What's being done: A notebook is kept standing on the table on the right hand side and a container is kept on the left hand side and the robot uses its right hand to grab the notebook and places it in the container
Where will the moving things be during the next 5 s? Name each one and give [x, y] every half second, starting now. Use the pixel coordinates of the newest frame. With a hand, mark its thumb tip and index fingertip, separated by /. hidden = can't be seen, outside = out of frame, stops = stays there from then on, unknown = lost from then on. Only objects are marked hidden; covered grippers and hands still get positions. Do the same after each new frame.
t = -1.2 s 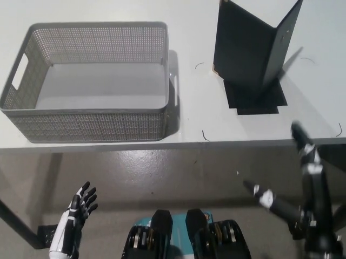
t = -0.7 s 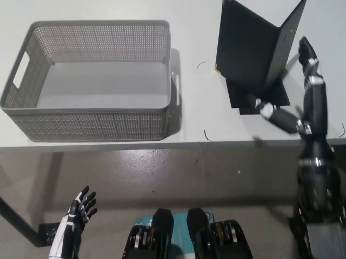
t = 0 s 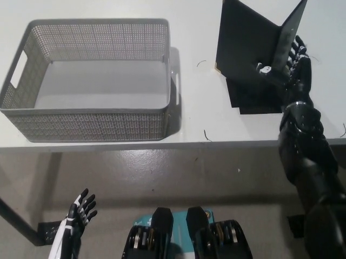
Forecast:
black notebook: [258, 45] [227, 46] [221, 46] [241, 41] hidden hidden [148, 46] [138, 65] [120, 90] stops
left robot hand: [74, 204]/[87, 189] [74, 206]/[89, 190] [74, 206]/[89, 191] [72, 207]/[88, 192] [72, 212]/[87, 197] [79, 211]/[94, 196] [86, 208]/[101, 193] [89, 209]/[103, 195] [89, 210]/[103, 196] [90, 211]/[104, 198] [91, 212]/[105, 199]
right robot hand: [257, 64]/[297, 36] [215, 30]/[247, 10] [232, 20]/[256, 13] [254, 15]/[276, 11] outside outside [148, 7]/[180, 2] [116, 0]/[173, 0] outside [282, 36]/[342, 21] [273, 189]/[326, 119]

